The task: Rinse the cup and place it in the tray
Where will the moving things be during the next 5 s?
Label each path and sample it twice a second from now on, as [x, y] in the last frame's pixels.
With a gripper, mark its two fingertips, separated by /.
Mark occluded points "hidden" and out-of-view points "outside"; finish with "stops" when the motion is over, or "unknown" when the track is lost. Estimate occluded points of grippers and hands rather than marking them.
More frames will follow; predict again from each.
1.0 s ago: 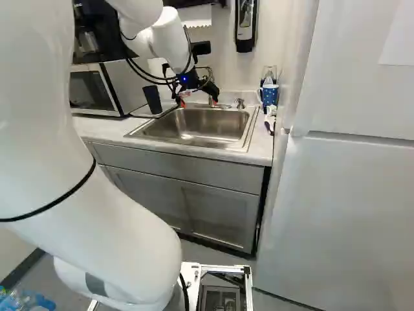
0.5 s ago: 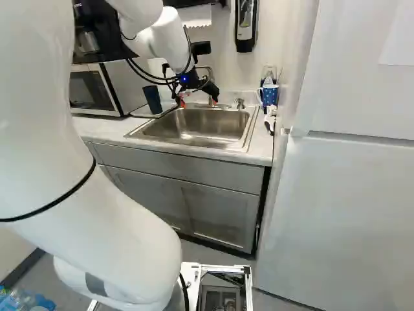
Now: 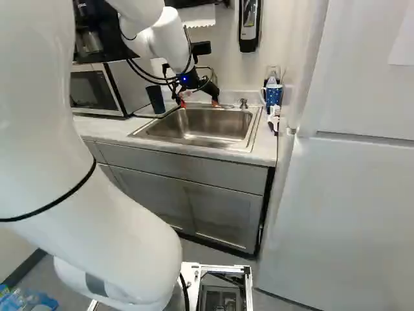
black robot gripper with orange fingertips: [184, 107]/[215, 105] [184, 107]/[215, 105] [184, 107]/[215, 105] [184, 108]/[215, 105] [184, 108]/[215, 105] [184, 108]/[215, 105] [184, 108]/[215, 105] [184, 108]/[215, 105] [183, 111]/[214, 109] [182, 116]/[213, 114] [181, 123]/[211, 121]

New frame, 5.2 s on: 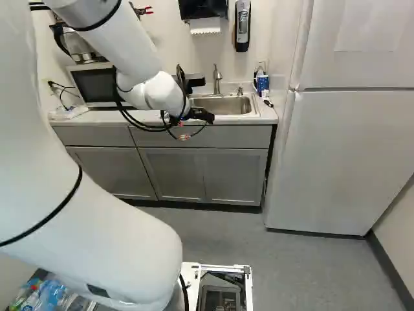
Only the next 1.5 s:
black robot gripper with orange fingertips: [180, 126]/[210, 124] [179, 134]/[208, 133] [178, 141]/[206, 140] [177, 148]/[205, 147]

